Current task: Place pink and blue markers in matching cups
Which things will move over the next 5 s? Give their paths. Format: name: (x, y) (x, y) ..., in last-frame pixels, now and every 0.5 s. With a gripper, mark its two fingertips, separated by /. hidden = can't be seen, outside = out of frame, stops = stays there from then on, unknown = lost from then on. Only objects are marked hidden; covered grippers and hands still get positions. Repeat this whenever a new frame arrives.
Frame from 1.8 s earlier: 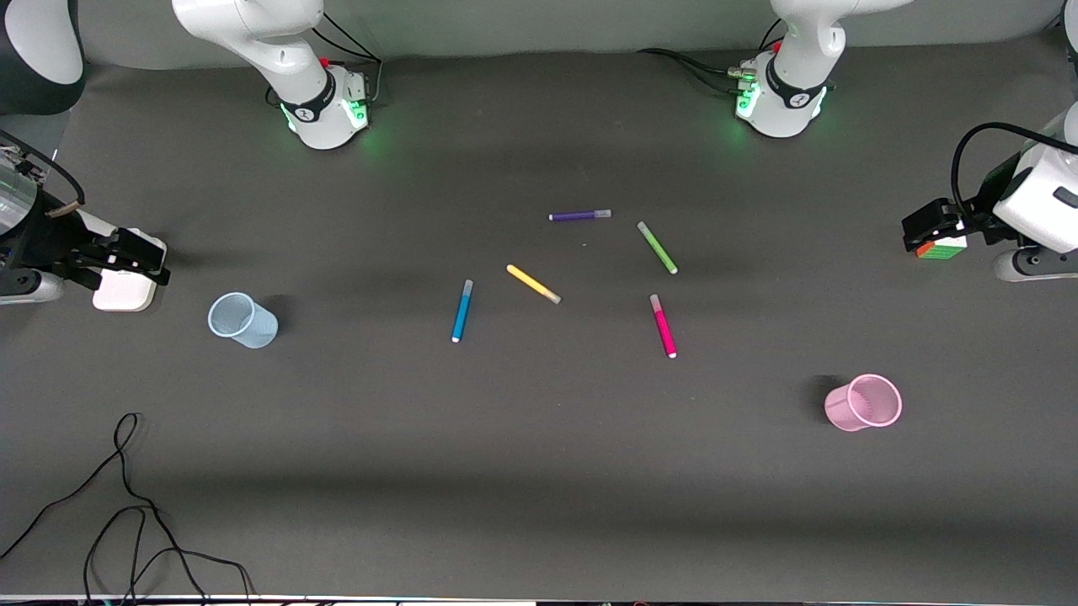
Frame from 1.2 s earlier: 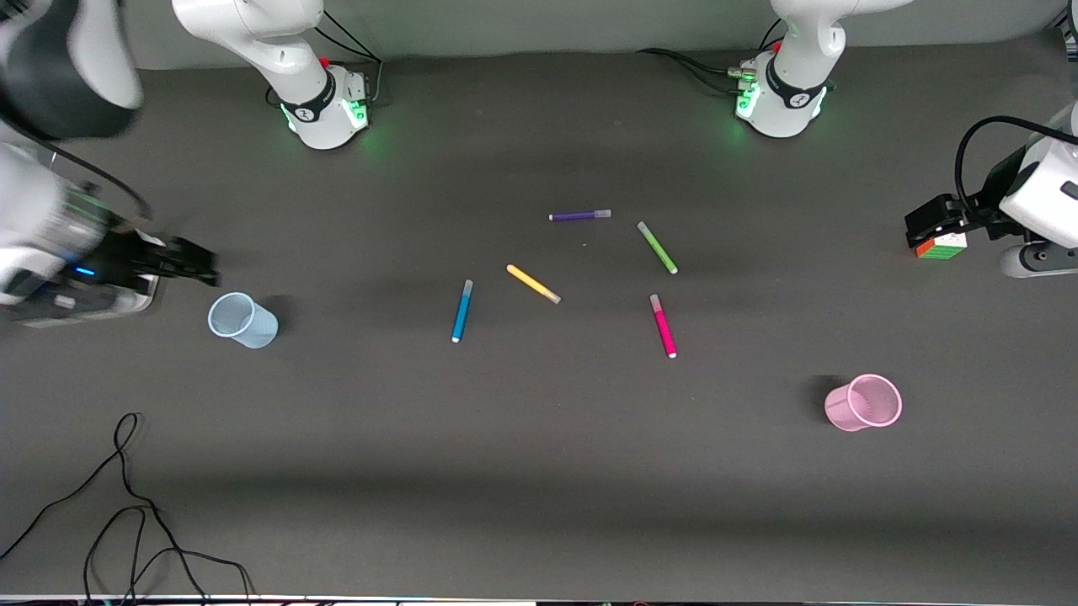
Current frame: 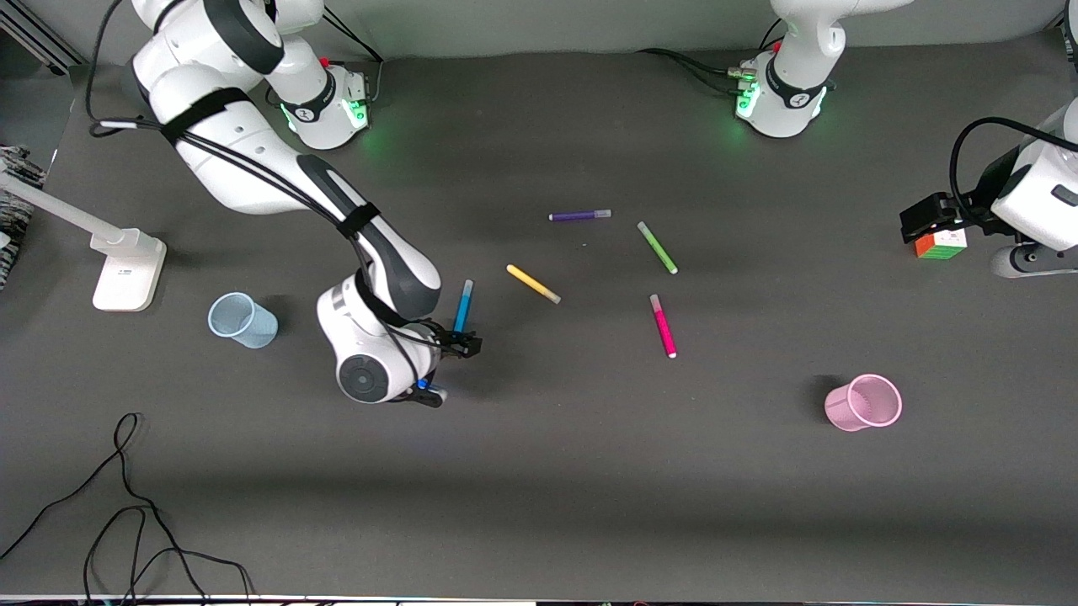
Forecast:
blue marker: (461, 311) (461, 311) (461, 311) (461, 311) (455, 312) (433, 313) (334, 311) (235, 308) (218, 311) (220, 316) (232, 316)
pink marker: (664, 327) (664, 327) (664, 327) (664, 327) hidden hidden hidden hidden hidden (774, 356) (846, 367)
robot's left gripper: (907, 237)/(980, 230) (904, 240)/(977, 233) (838, 283)/(906, 284) (724, 337)/(780, 336) (641, 333)/(687, 321) (631, 322)/(672, 309) (644, 313)/(667, 306) (646, 313)/(660, 309) (672, 319)/(680, 317) (762, 337)/(771, 335) (857, 352)/(866, 352)
robot's right gripper: (430, 321)/(471, 334) (437, 326)/(476, 338) (440, 328)/(475, 339) (450, 328)/(469, 334) (456, 330)/(464, 332) (430, 333)/(438, 336) (345, 331)/(355, 332) (227, 328)/(239, 326) (182, 335)/(194, 332) (216, 340)/(226, 337) (209, 338)/(233, 331)

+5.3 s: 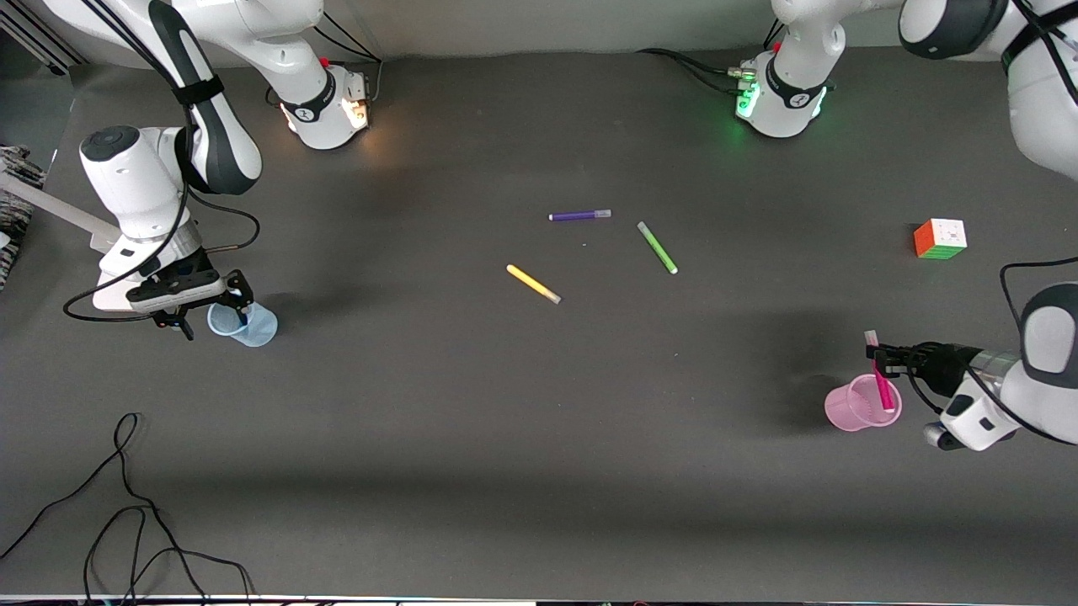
pink marker: (879, 370) (872, 365) (866, 367) (846, 357) (820, 330) stops
robot's left gripper: (869, 351)/(877, 350) (857, 344)/(864, 342) (858, 346)/(865, 344) (852, 350)/(872, 343) (849, 354)/(886, 343) (843, 354)/(888, 349) (830, 329)/(881, 331) (827, 332)/(869, 337) (821, 324)/(858, 328) (820, 324)/(839, 326) (817, 326)/(833, 328)
robot's right gripper: (195, 337)/(242, 324) (184, 314)/(234, 299) (170, 289)/(223, 278) (161, 287)/(216, 275) (161, 286)/(215, 274) (159, 286)/(214, 275) (169, 294)/(224, 283) (133, 293)/(193, 282) (138, 290)/(199, 277) (131, 283)/(194, 269) (118, 281)/(184, 268)

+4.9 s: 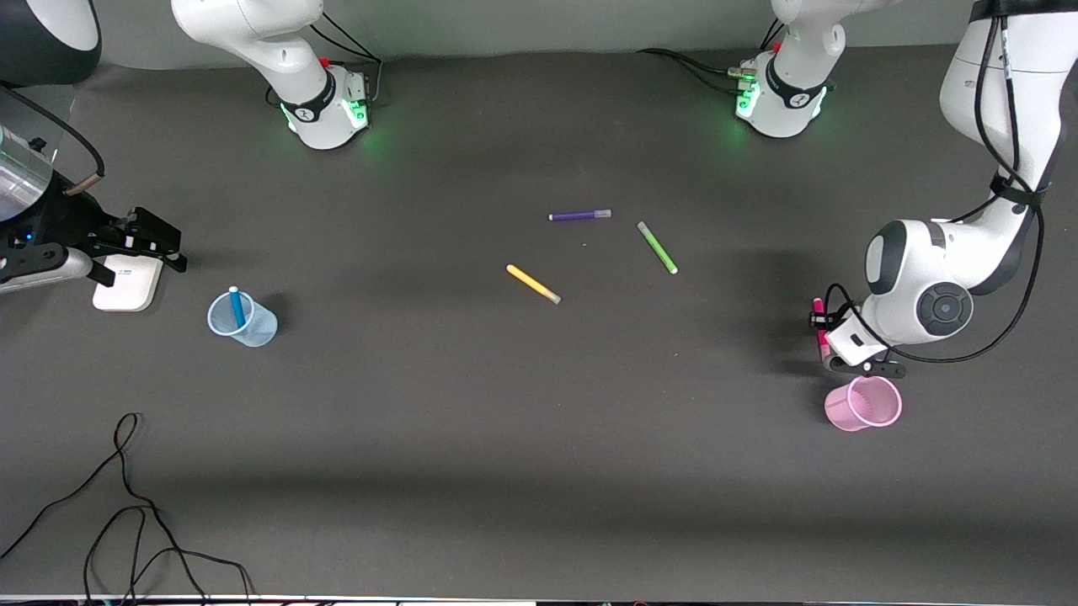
robot's left gripper: (817, 326)/(833, 327) (822, 330)/(829, 330) (860, 324)/(860, 324) (824, 337)/(849, 339) (809, 341)/(840, 344) (821, 340)/(840, 342) (828, 340)/(835, 340) (845, 330)/(846, 330) (871, 320)/(874, 320) (807, 338)/(842, 341) (808, 337)/(832, 340)
robot's right gripper: (118, 281)/(183, 267) (123, 277)/(189, 265) (126, 277)/(192, 265) (133, 277)/(198, 267) (139, 282)/(204, 272) (143, 285)/(207, 275) (153, 296)/(215, 287) (149, 300)/(212, 291) (147, 300)/(209, 292) (144, 301)/(207, 292) (137, 301)/(200, 294)

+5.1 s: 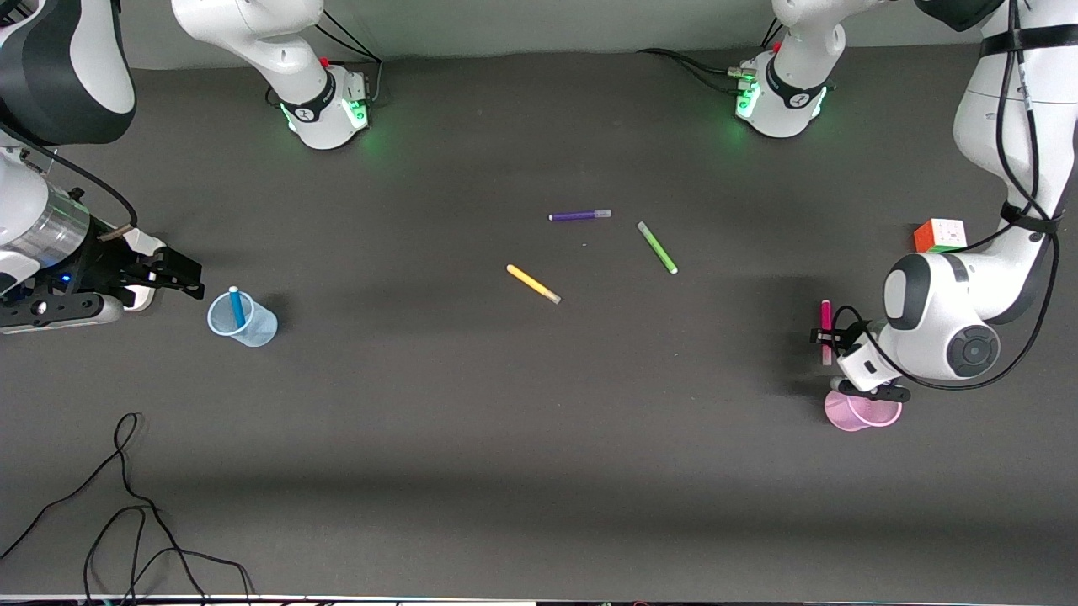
pink marker: (825, 332) (825, 332) (828, 332) (861, 334) (893, 341) (899, 406) (897, 441) (884, 444) (878, 429) (873, 412) (873, 411)
robot's left gripper: (813, 337)/(835, 340) (819, 338)/(836, 340) (822, 339)/(830, 340) (842, 324)/(850, 325) (888, 346)/(898, 347) (894, 421)/(906, 424) (896, 459)/(908, 464) (880, 452)/(891, 457) (873, 437)/(883, 441) (866, 428)/(893, 438) (871, 400)/(934, 424)
robot's right gripper: (137, 301)/(200, 294) (132, 301)/(195, 294) (131, 301)/(194, 294) (108, 293)/(174, 287) (89, 280)/(159, 272) (147, 294)/(213, 284) (124, 287)/(188, 280) (133, 286)/(195, 279) stops

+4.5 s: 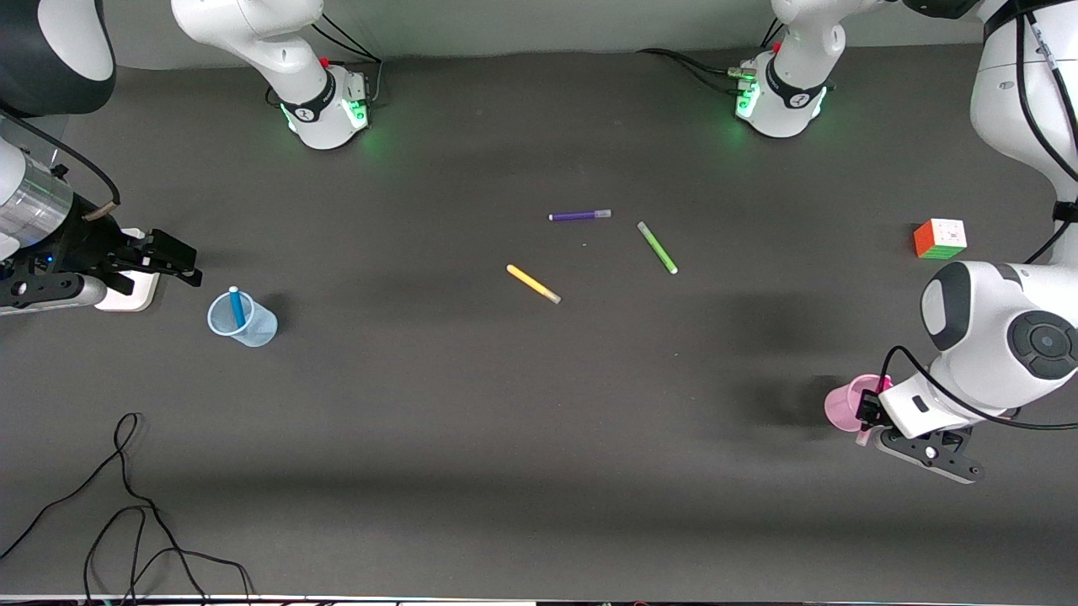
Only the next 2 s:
robot's left gripper: (865, 427)/(895, 439) (870, 398)/(933, 422) (865, 372)/(924, 393) (896, 302)/(965, 316) (896, 255)/(967, 261)

